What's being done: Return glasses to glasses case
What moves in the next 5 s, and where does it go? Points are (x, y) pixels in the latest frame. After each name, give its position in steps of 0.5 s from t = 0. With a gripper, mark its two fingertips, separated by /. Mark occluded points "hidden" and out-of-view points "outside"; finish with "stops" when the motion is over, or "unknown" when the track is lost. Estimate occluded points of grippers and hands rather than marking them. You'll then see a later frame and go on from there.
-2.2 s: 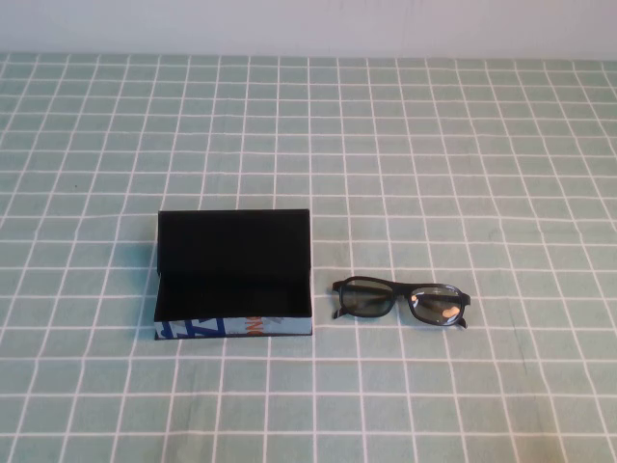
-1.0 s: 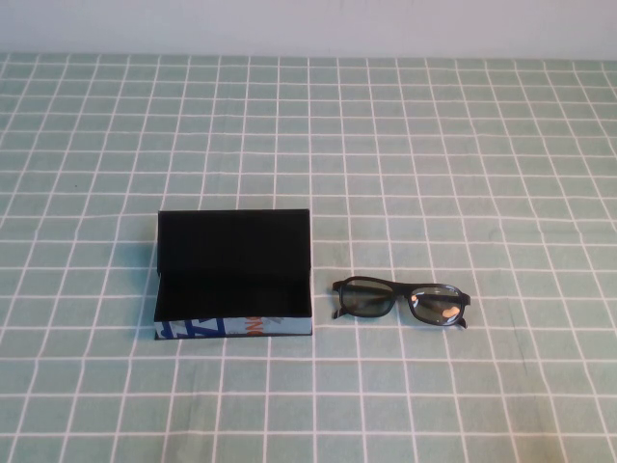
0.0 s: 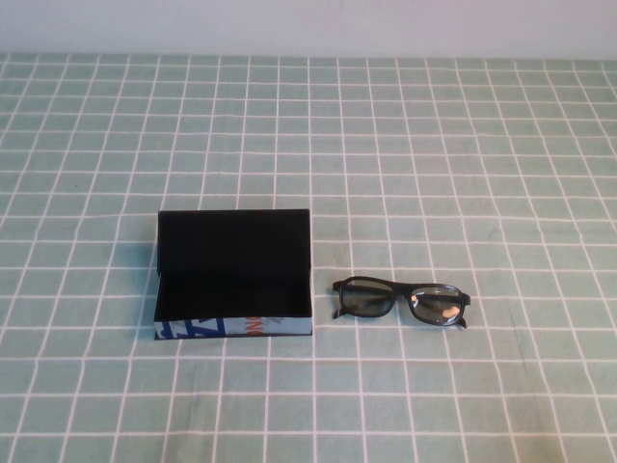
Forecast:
robot's left gripper: outside outside outside outside outside outside outside outside (52, 277)/(52, 277) (120, 295)/(120, 295) (108, 266)/(108, 266)
robot's right gripper: outside outside outside outside outside outside outside (568, 192)/(568, 192) (460, 263)/(461, 263) (429, 286)/(436, 265) (408, 295)/(417, 272)

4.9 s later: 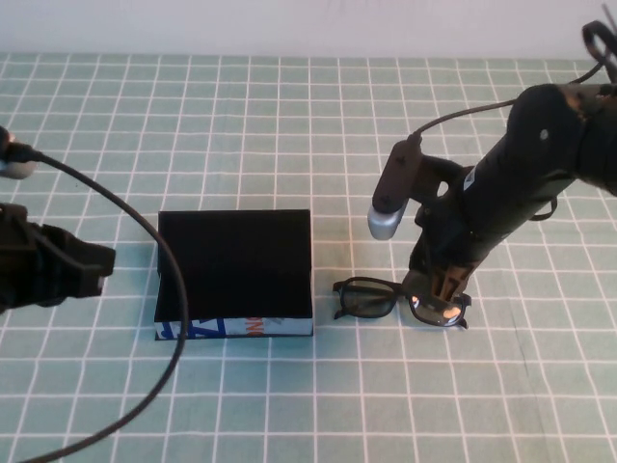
black glasses: (401, 301) (403, 304) (401, 301) (396, 280) (326, 247) (246, 269) (241, 296) (240, 296) (237, 302) stops
robot's left gripper: (115, 266)/(115, 266) (115, 284)/(115, 284) (116, 286)/(116, 286) (116, 286)/(116, 286) (105, 276)/(105, 276) (92, 250)/(92, 250) (94, 259)/(94, 260) (94, 260)/(94, 260) (95, 271)/(95, 271) (90, 234)/(90, 234) (92, 240)/(92, 240)
robot's right gripper: (408, 294)/(416, 272) (395, 289)/(405, 261) (391, 307)/(400, 281) (393, 297)/(395, 292) (327, 217)/(329, 212) (222, 282)/(223, 276) (227, 292)/(227, 287) (235, 291)/(235, 280) (227, 276)/(230, 263) (157, 261)/(157, 261) (160, 288)/(160, 288)

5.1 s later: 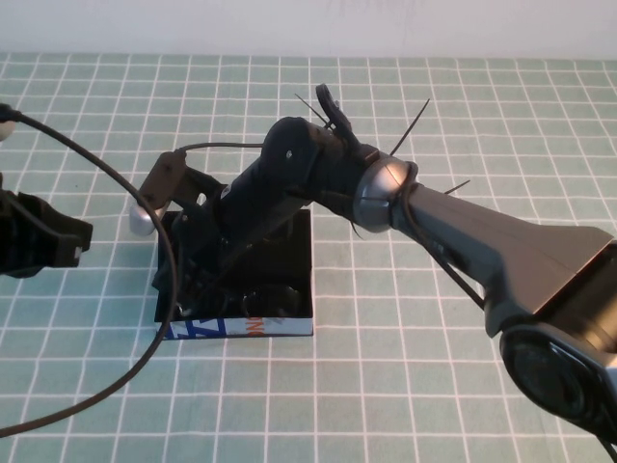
black glasses: (237, 301) (238, 306) (238, 311) (238, 311) (238, 311) (237, 312) (235, 315) (234, 310) hidden hidden hidden
black and blue glasses case: (234, 274) (235, 278) (236, 282) (236, 282) (236, 282) (236, 285) (235, 290) (230, 309) stops
robot's left gripper: (92, 241)/(92, 241) (119, 275)/(120, 275) (171, 343)/(172, 343) (189, 373)/(189, 373) (201, 358)/(201, 358) (210, 363)/(210, 363) (211, 363)/(211, 363) (211, 363)/(211, 363) (211, 363)/(211, 363) (278, 342)/(278, 342) (88, 246)/(88, 246)
robot's right gripper: (161, 287)/(161, 287) (188, 193)/(189, 193) (279, 150)/(279, 150) (287, 191)/(287, 191) (283, 199)/(283, 199) (269, 216)/(269, 216) (249, 224)/(249, 224) (221, 270)/(221, 270) (213, 296)/(213, 296) (246, 164)/(246, 164) (397, 29)/(397, 29)

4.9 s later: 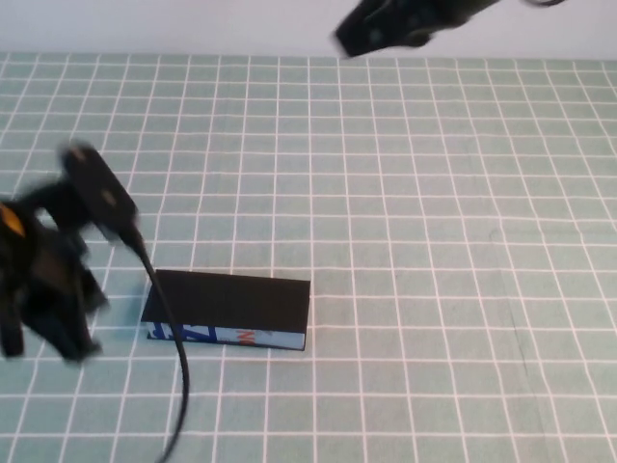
robot's left gripper: (107, 305)/(107, 305) outside outside outside outside outside outside outside outside stops
robot's right gripper: (348, 45)/(348, 45) outside outside outside outside outside outside outside outside outside outside

